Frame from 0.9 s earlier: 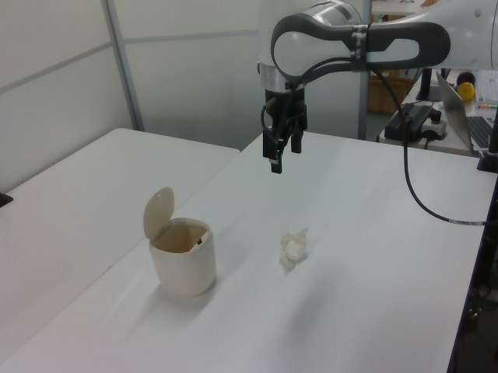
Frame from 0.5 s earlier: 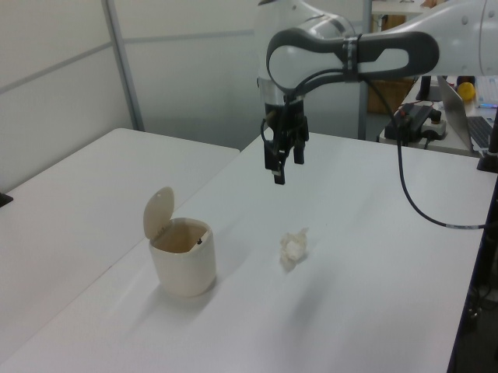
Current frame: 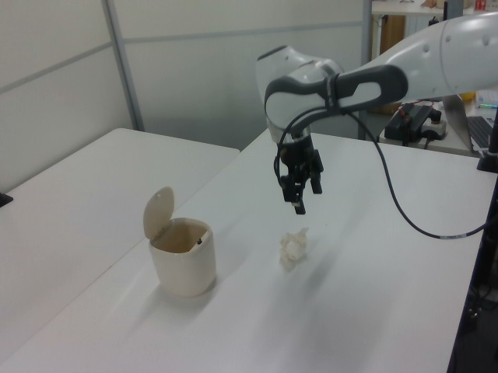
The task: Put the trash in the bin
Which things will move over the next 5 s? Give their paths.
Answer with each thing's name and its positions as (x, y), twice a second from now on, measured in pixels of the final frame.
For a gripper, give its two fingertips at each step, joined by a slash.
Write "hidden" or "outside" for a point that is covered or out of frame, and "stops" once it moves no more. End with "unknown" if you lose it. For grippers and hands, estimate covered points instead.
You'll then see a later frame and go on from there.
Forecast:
crumpled white tissue: (293, 249) (293, 249) (292, 246) (282, 228) (239, 201) (179, 211) (185, 255) stops
gripper: (316, 194)/(301, 213) (310, 214)/(296, 233) (305, 237)/(299, 247) (294, 226)/(293, 227) (247, 193)/(246, 194) (189, 210)/(189, 211) (189, 209)/(182, 220) (252, 186)/(235, 209) (303, 146)/(284, 168) stops

